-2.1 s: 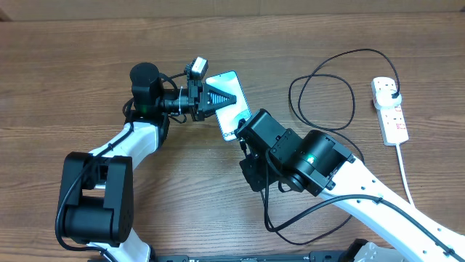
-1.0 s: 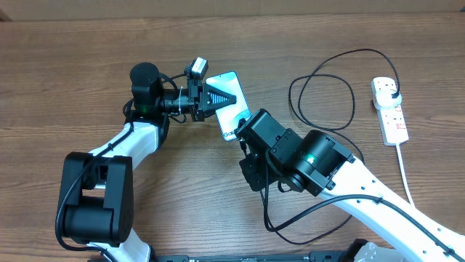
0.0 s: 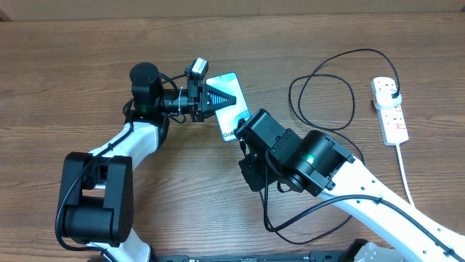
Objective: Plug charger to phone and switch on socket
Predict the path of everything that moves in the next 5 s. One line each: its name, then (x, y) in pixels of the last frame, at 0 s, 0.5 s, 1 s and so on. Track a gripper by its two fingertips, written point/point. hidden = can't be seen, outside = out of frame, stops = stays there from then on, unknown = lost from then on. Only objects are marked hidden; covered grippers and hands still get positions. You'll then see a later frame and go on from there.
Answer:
Galaxy smartphone: (230, 106) (230, 107) (230, 108) (230, 110) (230, 110) (227, 107) (227, 108) (231, 112) (235, 116) (223, 122) (220, 135)
black charger cable plug: (242, 145) (242, 145) (241, 146) (239, 147) (239, 147) (237, 145) (237, 145) (239, 148) (242, 152) (228, 156) (222, 167)
robot's left gripper: (235, 100)/(235, 100) (235, 101)/(235, 100) (234, 100)/(234, 100) (235, 104)/(235, 104) (235, 103)/(235, 103) (234, 103)/(234, 102) (231, 96)/(231, 96) (251, 100)/(251, 100) (258, 120)/(258, 120) (218, 118)/(219, 118) (223, 133)/(225, 132)
robot's right gripper: (251, 167)/(251, 167) (249, 167)/(249, 167) (248, 164)/(248, 164) (236, 164)/(251, 155) (238, 161)/(245, 158) (240, 157)/(240, 157) (234, 149)/(234, 149) (238, 156)/(262, 147) (320, 159)/(366, 156) (308, 142)/(351, 143) (286, 131)/(329, 133)

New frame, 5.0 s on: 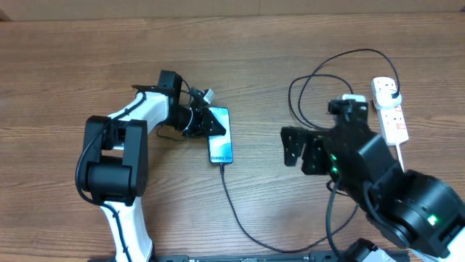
robot's left gripper: (223, 133)/(225, 132) (219, 137)/(227, 134) (209, 137)/(222, 134) (203, 135)/(225, 131) (191, 139)/(219, 135) (158, 111)/(195, 113) (98, 129)/(149, 129) (99, 146)/(147, 144) (112, 141)/(155, 140) (116, 141)/(158, 141) (84, 159)/(136, 154)
robot's right gripper: (286, 131)/(329, 133) (275, 119)/(318, 122) (263, 108)/(304, 112) (255, 88)/(296, 93) (313, 120)/(346, 127) (361, 122)/(380, 133) (390, 128)/(407, 144) (370, 128)/(385, 142) (375, 129)/(387, 143) (382, 135)/(395, 149) (411, 131)/(413, 133)

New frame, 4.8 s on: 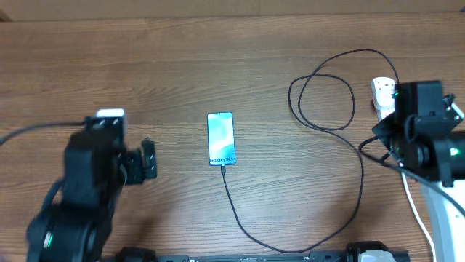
robot's left gripper: (97, 147)/(145, 144) (70, 177)/(125, 171) (70, 191)/(125, 185) (76, 211)/(128, 205) stops
robot's right gripper: (394, 131)/(399, 137) (434, 120)/(434, 120) (411, 114)/(411, 114) (407, 110)/(407, 111) (402, 106)/(402, 106) (400, 107)/(400, 107) (402, 106)/(402, 106) (396, 110)/(396, 110) (401, 107)/(401, 107) (402, 107)/(402, 107) (398, 109)/(398, 109)

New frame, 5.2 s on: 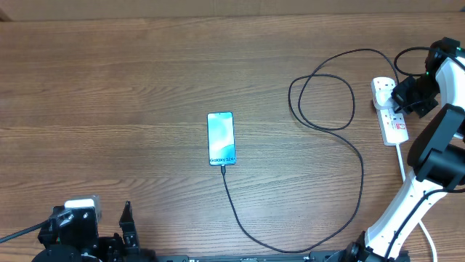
robot's left gripper: (76, 211)/(129, 205) (73, 214)/(126, 208) (64, 229)/(118, 218) (54, 246)/(109, 229) outside/(104, 246) (25, 256)/(84, 234) (80, 158)/(129, 153) (105, 147)/(145, 143) (113, 150)/(150, 146) (121, 157)/(155, 151) (121, 157)/(155, 151)
robot's right gripper: (396, 110)/(396, 110) (399, 115)/(399, 115) outside outside outside (457, 40)/(458, 40) outside outside outside outside outside

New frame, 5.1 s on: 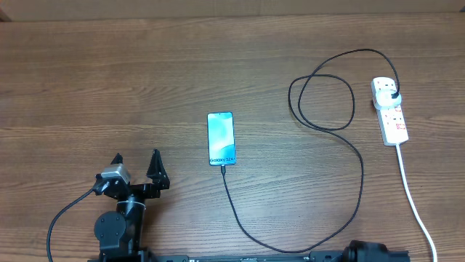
robot's right gripper: outside (432, 165)/(446, 148) (387, 136)/(397, 138) (371, 137)/(380, 148) (369, 139)/(380, 153) (369, 139)/(381, 153) (355, 141)/(383, 149) (350, 143)/(386, 148) stops

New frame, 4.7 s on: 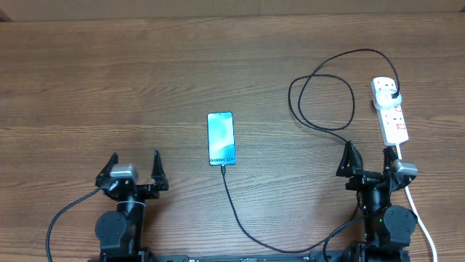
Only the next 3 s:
robot's right gripper: (350, 143)/(386, 148) (350, 143)/(386, 148) (350, 143)/(386, 148) (348, 143)/(385, 147) (338, 146)/(377, 145) stops

